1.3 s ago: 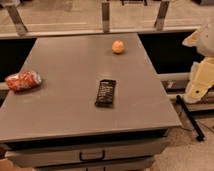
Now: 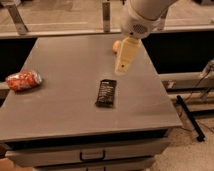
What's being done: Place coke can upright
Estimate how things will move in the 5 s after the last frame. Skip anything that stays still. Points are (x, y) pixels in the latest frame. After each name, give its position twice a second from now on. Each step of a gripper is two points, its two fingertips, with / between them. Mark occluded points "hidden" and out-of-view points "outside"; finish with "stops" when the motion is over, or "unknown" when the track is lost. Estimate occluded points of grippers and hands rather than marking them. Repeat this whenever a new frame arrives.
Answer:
red coke can: (23, 81) (23, 81) (23, 81) (23, 81) (23, 81) (23, 81) (23, 81) (23, 81) (23, 81) (26, 68) (32, 56)
robot gripper: (119, 73)/(120, 45) (91, 69)/(92, 41) (81, 67)/(83, 40) (61, 71)/(62, 44) (30, 78)/(30, 52) (14, 88)/(15, 61) (11, 95)/(12, 68) (15, 99)/(16, 72) (21, 97)/(23, 72) (24, 80)/(25, 63) (29, 66)/(31, 51)

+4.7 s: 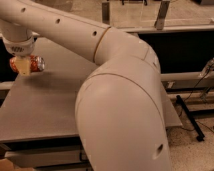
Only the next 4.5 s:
red coke can: (27, 64) (34, 52) (36, 55) (40, 61) (53, 55) (62, 52) (65, 54) (67, 57) (71, 60) (70, 61)
robot gripper: (25, 74)/(26, 59) (31, 62)/(34, 47) (31, 64)/(36, 50) (34, 69)/(40, 54) (46, 61)/(54, 47) (55, 57)/(64, 43) (58, 59)/(67, 46) (60, 62)/(69, 48) (64, 64)/(73, 51) (68, 73)/(76, 52)

